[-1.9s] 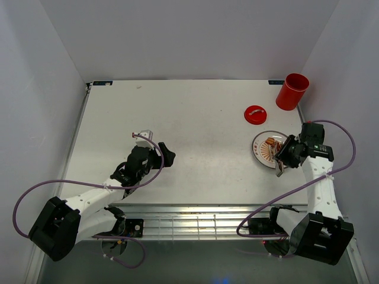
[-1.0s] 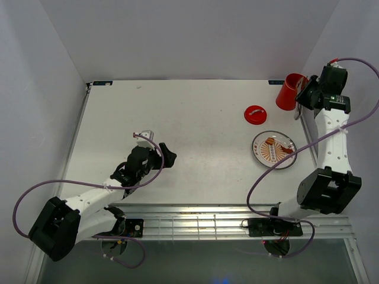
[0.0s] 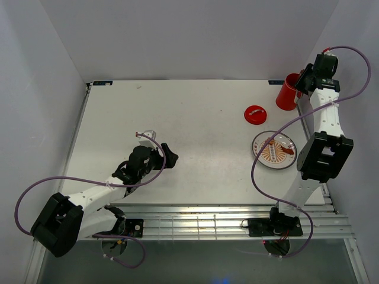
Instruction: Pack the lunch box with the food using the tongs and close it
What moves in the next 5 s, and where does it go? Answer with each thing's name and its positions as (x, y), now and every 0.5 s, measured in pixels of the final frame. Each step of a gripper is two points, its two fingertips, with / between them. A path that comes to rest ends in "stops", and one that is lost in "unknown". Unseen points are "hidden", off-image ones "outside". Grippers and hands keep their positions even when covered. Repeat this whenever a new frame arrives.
metal tongs: (300, 85) (298, 91) (293, 122) (288, 143) (291, 145) (291, 148) (290, 150) (294, 143) (306, 109) (306, 86) (299, 86)
elongated reddish food piece: (287, 150) (287, 150) (287, 150) (287, 150) (287, 150) (287, 152) (288, 151) (292, 144) (307, 93) (308, 62) (300, 67)
robot's left gripper: (162, 156)/(177, 156) (162, 156)/(177, 155) (162, 155)/(177, 155) (161, 154)/(177, 154) (161, 157)/(177, 157) (161, 155)/(177, 155) (161, 155)/(176, 155) (160, 155)/(176, 154) (161, 155)/(176, 155) (171, 156)/(184, 157) (178, 161)/(189, 162)
robot's right gripper: (297, 86)/(303, 88) (297, 85)/(304, 89) (288, 122)/(295, 126) (283, 146)/(293, 150) (285, 147)/(296, 150) (284, 155)/(294, 158) (285, 155)/(291, 157) (288, 151)/(293, 152) (301, 111)/(306, 112) (304, 84)/(308, 85) (297, 83)/(301, 84)

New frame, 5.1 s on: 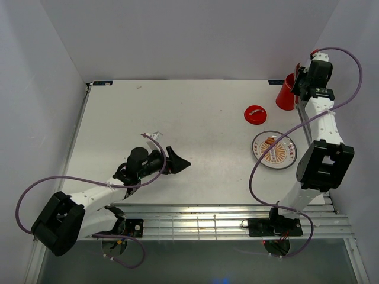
metal tongs: (297, 87) (297, 92) (300, 88) (291, 104) (273, 136) (271, 149) (271, 152) (271, 152) stops
elongated reddish food piece: (298, 69) (297, 79) hidden hidden hidden hidden hidden hidden hidden hidden hidden
robot's left gripper: (179, 162)/(190, 163) (180, 163)/(191, 164) (179, 161)/(190, 162) (177, 161)/(189, 162) (173, 158)/(186, 159) stops
robot's right gripper: (295, 87)/(298, 88) (293, 92)/(300, 94) (294, 88)/(304, 91) (287, 102)/(296, 106) (263, 137)/(272, 141) (265, 148)/(275, 152) (266, 151)/(276, 155) (266, 151)/(275, 155) (264, 154)/(273, 158) stops

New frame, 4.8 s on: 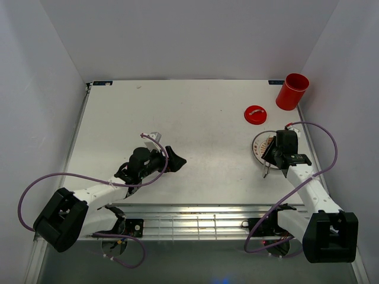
metal tongs: (269, 156) (272, 154) (288, 119) (298, 95) (297, 92) (295, 91) (269, 96) (243, 113) (223, 127) (232, 119) (236, 116)
robot's left gripper: (172, 160)/(186, 161) (172, 160)/(186, 161) (173, 160)/(186, 161) (173, 161)/(186, 162) (174, 162)/(187, 163) (174, 161)/(187, 162) (172, 159)/(185, 160) (165, 153)/(180, 154) (153, 139)/(170, 138) (156, 142)/(173, 141) (162, 149)/(179, 150)
robot's right gripper: (265, 155)/(271, 158) (268, 154)/(273, 157) (289, 104)/(295, 107) (298, 92)/(302, 95) (293, 88)/(298, 90) (290, 88)/(297, 92) (280, 88)/(287, 91) (230, 124)/(237, 124) (219, 130)/(225, 129) (222, 126)/(229, 125) (237, 116)/(243, 115)

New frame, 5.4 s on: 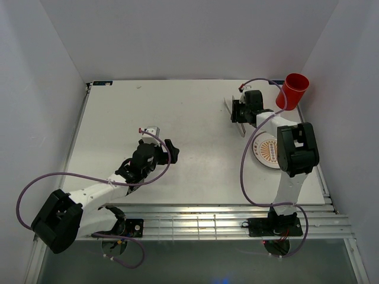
metal tongs: (236, 115) (232, 118) (240, 109) (241, 103) (233, 109) (230, 112) stops
robot's right gripper: (232, 118)/(239, 118) (228, 121)/(236, 122) (233, 112)/(245, 114) (240, 104)/(249, 106) (225, 112)/(234, 113) (224, 112)/(237, 114) (231, 105)/(245, 107) (255, 103)/(261, 106) (255, 105)/(259, 110) (255, 110)/(260, 114) (256, 108)/(260, 112)

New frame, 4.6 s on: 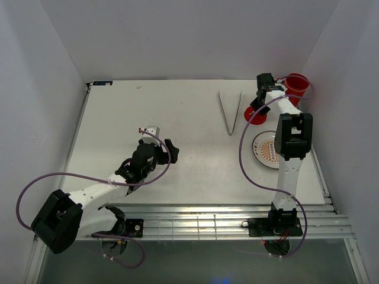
red cylindrical lunch box: (292, 92) (292, 92) (292, 92) (292, 92) (292, 92) (292, 92) (292, 92) (292, 92) (292, 94) (274, 102) (240, 127)
robot's left gripper: (161, 148)/(178, 149) (161, 148)/(178, 149) (161, 148)/(178, 149) (162, 147)/(178, 148) (162, 150)/(179, 151) (163, 150)/(179, 151) (163, 150)/(180, 151) (163, 150)/(179, 151) (163, 150)/(179, 151) (162, 149)/(179, 150) (152, 147)/(169, 146)
robot's right gripper: (256, 110)/(261, 114) (256, 109)/(260, 112) (256, 108)/(263, 112) (276, 72)/(285, 74) (281, 75)/(291, 76) (282, 80)/(288, 80) (283, 82)/(286, 82) (283, 82)/(286, 82) (285, 83)/(285, 83) (269, 85)/(269, 85) (229, 111)/(229, 111)

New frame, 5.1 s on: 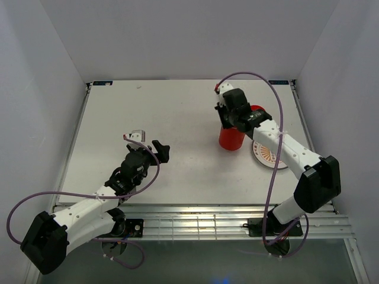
red cylindrical lunch box: (234, 131) (233, 148) stops
robot's right gripper: (224, 119)/(224, 119) (222, 139)/(222, 139) (217, 139)/(225, 136) (241, 92)/(248, 93) (258, 98)/(262, 103) (257, 104)/(260, 108) (255, 105)/(258, 109) (255, 106)/(257, 110) (257, 104)/(260, 109) (256, 108)/(259, 112) (257, 111)/(257, 112)

